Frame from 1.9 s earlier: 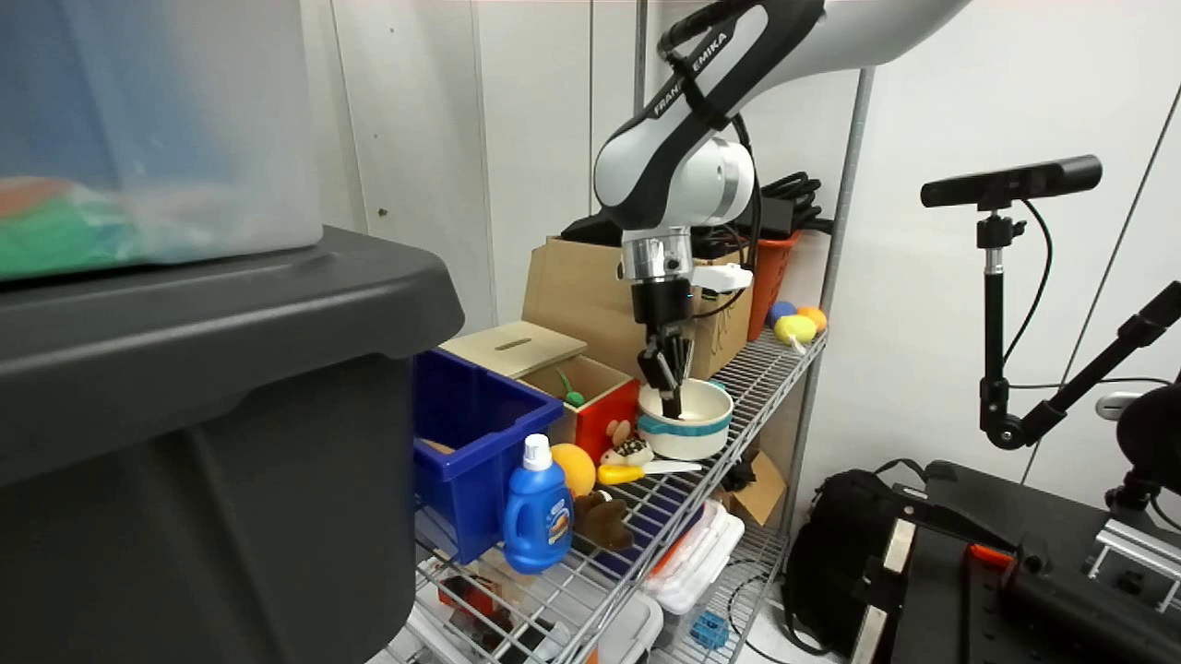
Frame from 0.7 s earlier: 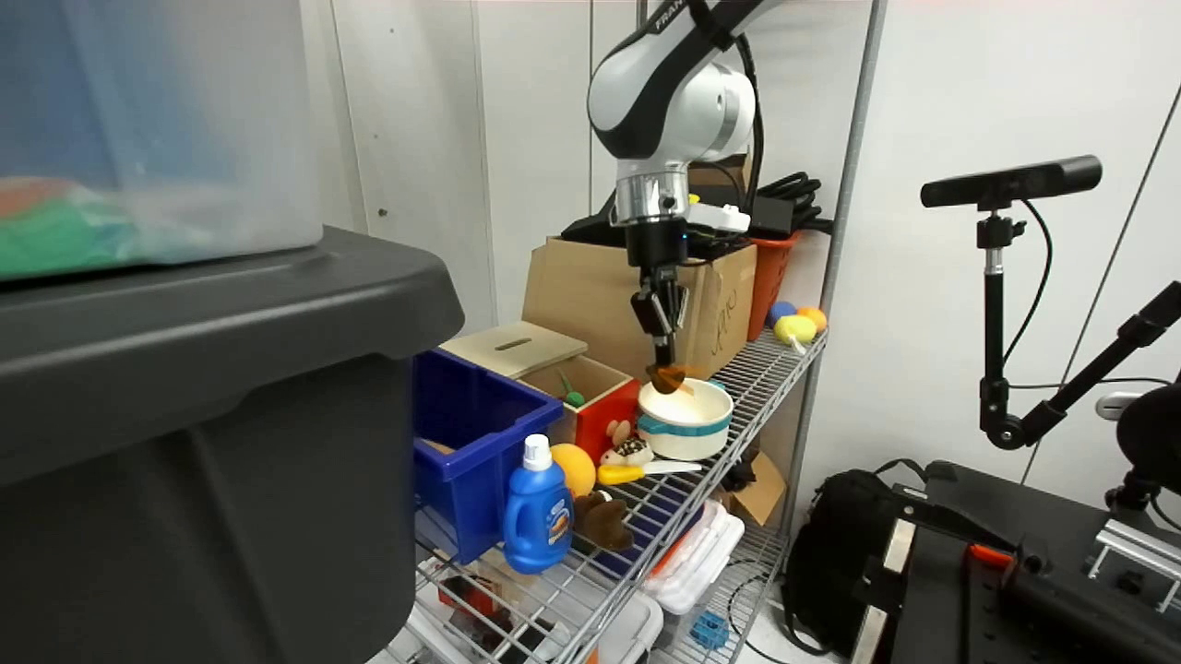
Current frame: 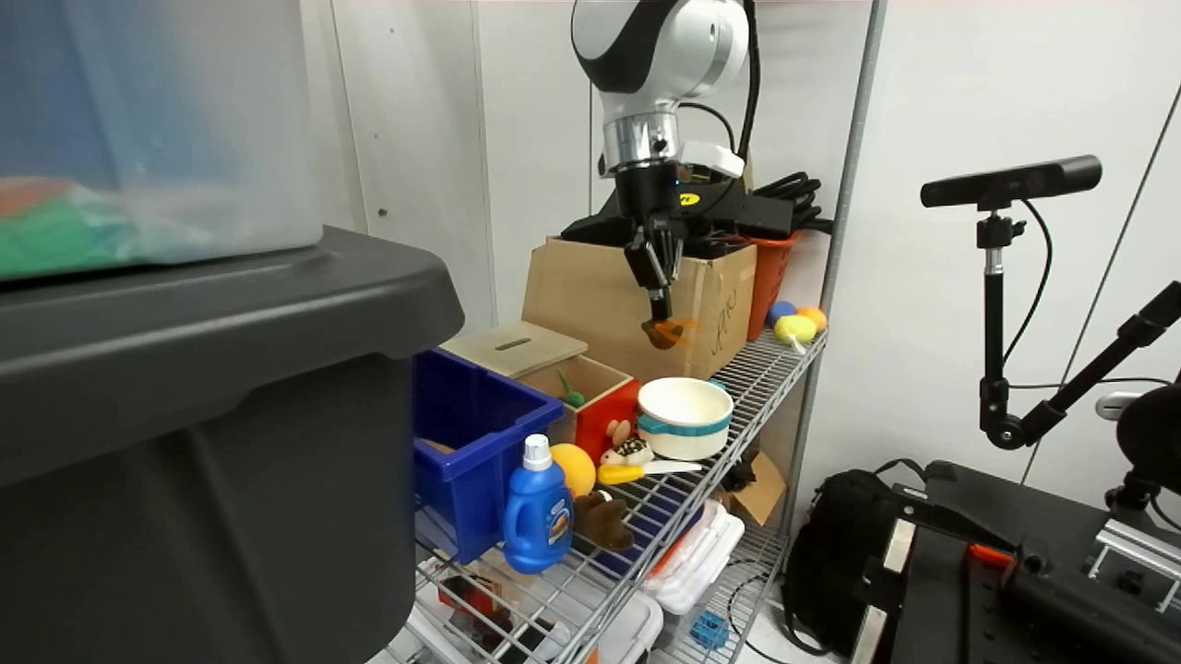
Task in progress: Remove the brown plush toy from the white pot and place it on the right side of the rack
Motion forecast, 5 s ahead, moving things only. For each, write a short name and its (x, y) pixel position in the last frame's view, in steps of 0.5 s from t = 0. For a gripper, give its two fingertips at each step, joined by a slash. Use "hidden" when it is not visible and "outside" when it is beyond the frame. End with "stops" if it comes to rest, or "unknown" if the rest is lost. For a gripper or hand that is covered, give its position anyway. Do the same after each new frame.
brown plush toy: (666, 332) (658, 313) (668, 305) (687, 303) (705, 305) (726, 314) (752, 320) (781, 319) (810, 317) (822, 309) (816, 296)
gripper: (662, 318)/(661, 318) (657, 297)/(656, 298) (655, 291)/(654, 291) (682, 291)/(681, 291) (699, 290)/(698, 290) (720, 299)/(719, 299) (746, 307)/(745, 308) (775, 301)/(775, 302) (807, 300)/(807, 301) (819, 299)/(818, 300) (814, 285)/(813, 285)

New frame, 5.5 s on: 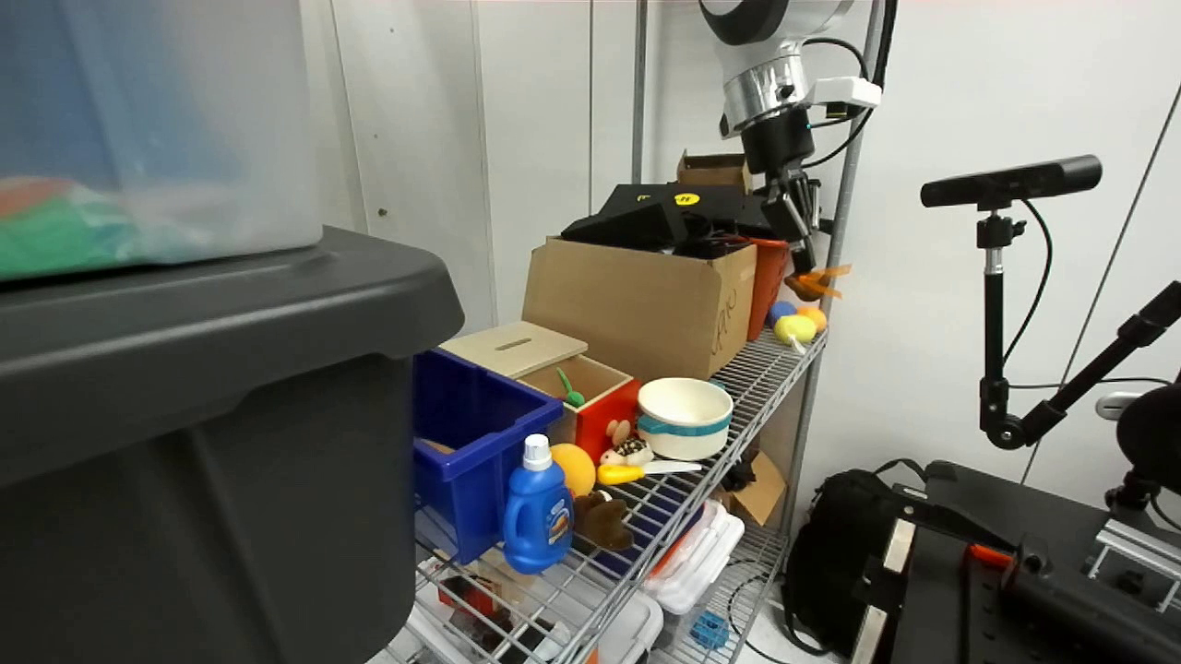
brown plush toy: (810, 284) (801, 289) (792, 293) (780, 288) (769, 278) (759, 285) (734, 374) stops
gripper: (806, 270)/(806, 270) (803, 273)/(802, 274) (787, 279)/(786, 280) (775, 275)/(774, 276) (767, 265)/(766, 266) (761, 258)/(757, 262) (758, 243)/(743, 257) (741, 228)/(721, 246) (717, 216)/(693, 234) (707, 215)/(675, 232) (689, 229)/(648, 239)

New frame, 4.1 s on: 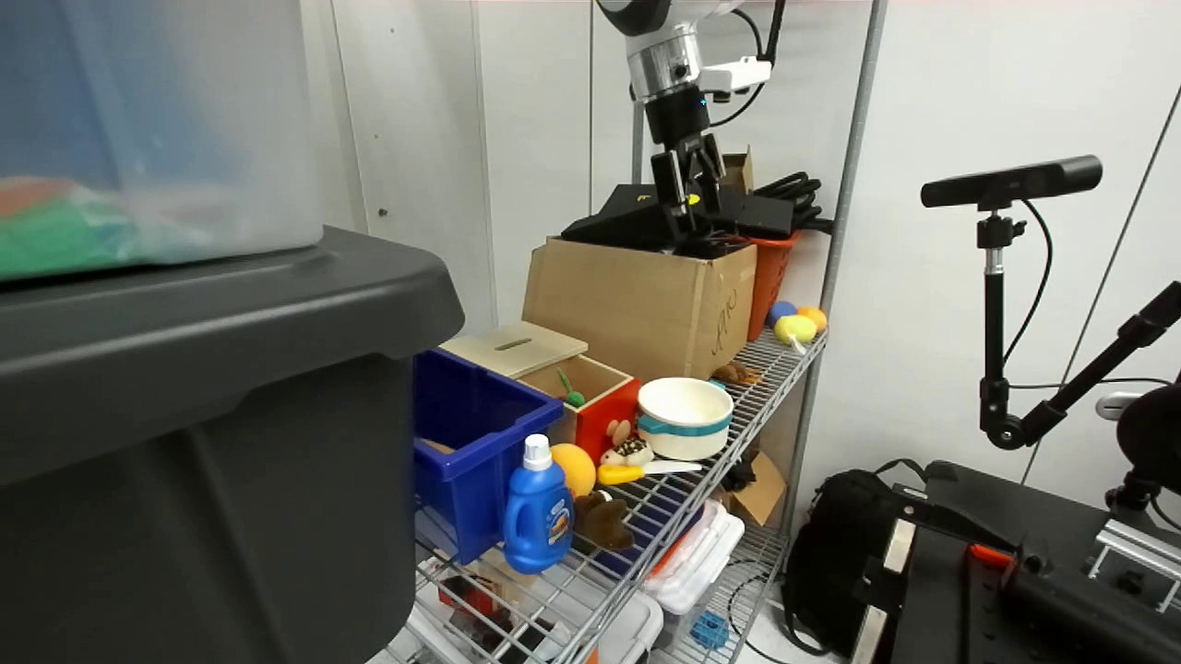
gripper: (714, 213)/(688, 232) (703, 220)/(668, 235) (683, 229)/(641, 238) (671, 231)/(622, 240) (672, 223)/(615, 234) (684, 209)/(616, 221) (715, 205)/(643, 218) (708, 193)/(630, 206) (698, 191)/(614, 206) (693, 184)/(606, 199) (689, 183)/(600, 200)

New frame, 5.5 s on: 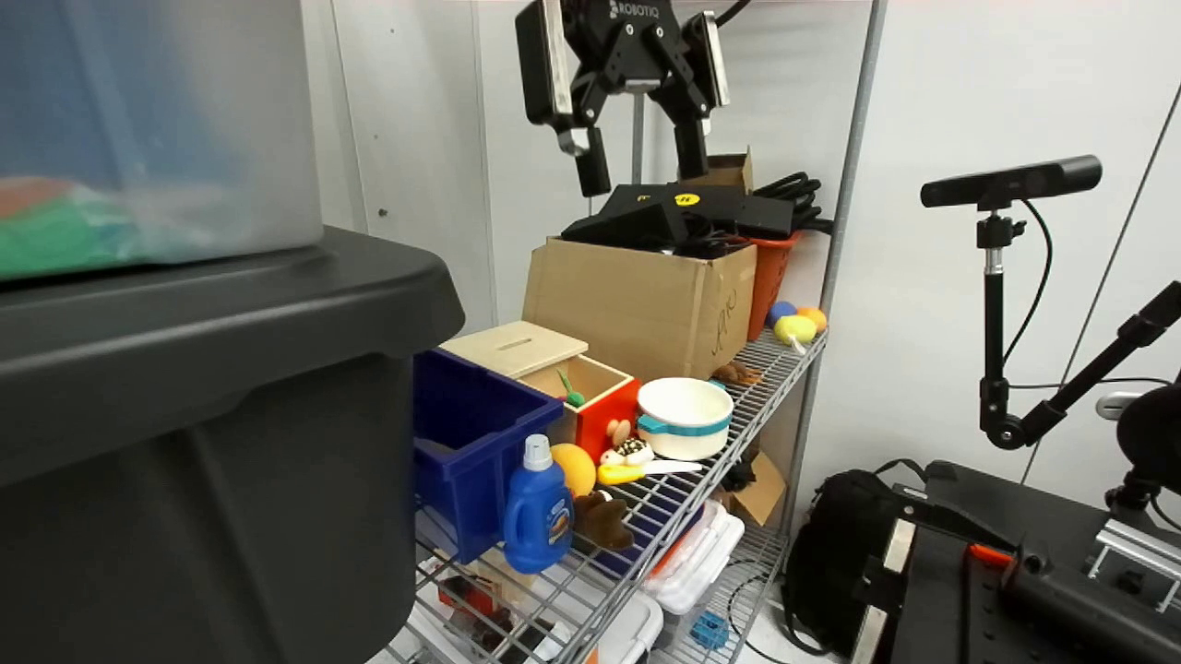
gripper: (688, 178)/(595, 194) (689, 160)/(590, 175) (700, 155)/(595, 172) (714, 153)/(606, 170) (723, 156)/(615, 175) (724, 156)/(615, 175) (720, 155)/(611, 174) (694, 156)/(587, 176) (699, 155)/(595, 177) (714, 155)/(614, 176) (761, 153)/(665, 174)

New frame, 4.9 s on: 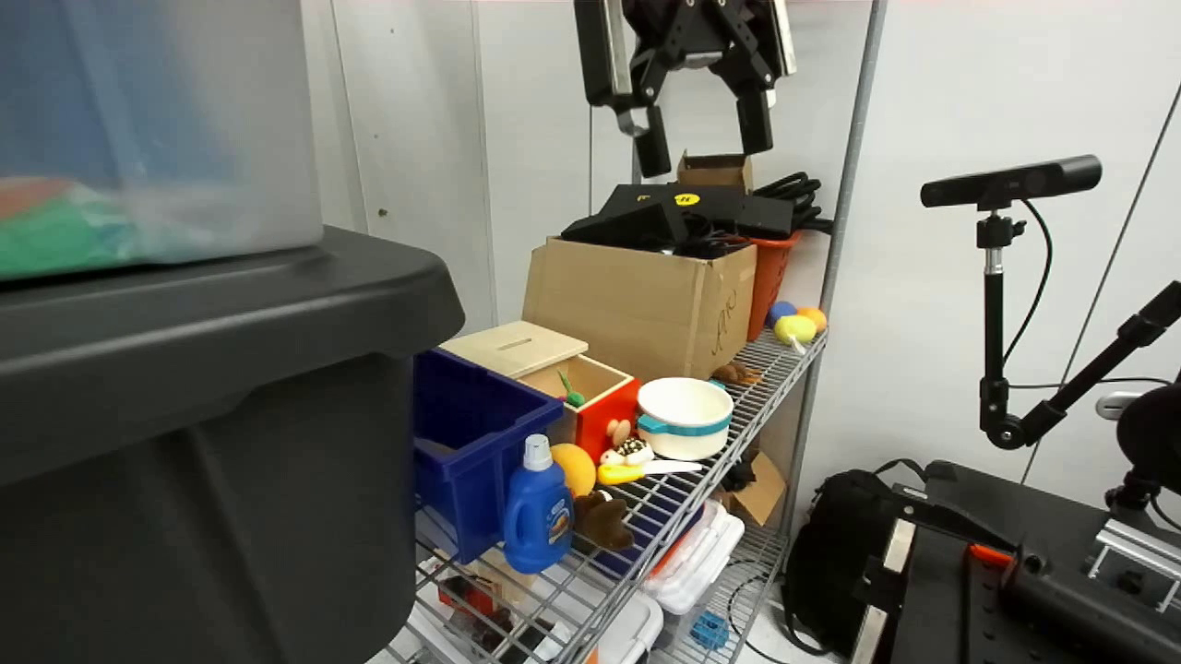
gripper: (753, 153)/(657, 174) (808, 150)/(714, 172) (842, 150)/(749, 172) (866, 149)/(773, 171) (893, 141)/(804, 158) (882, 134)/(803, 149) stops

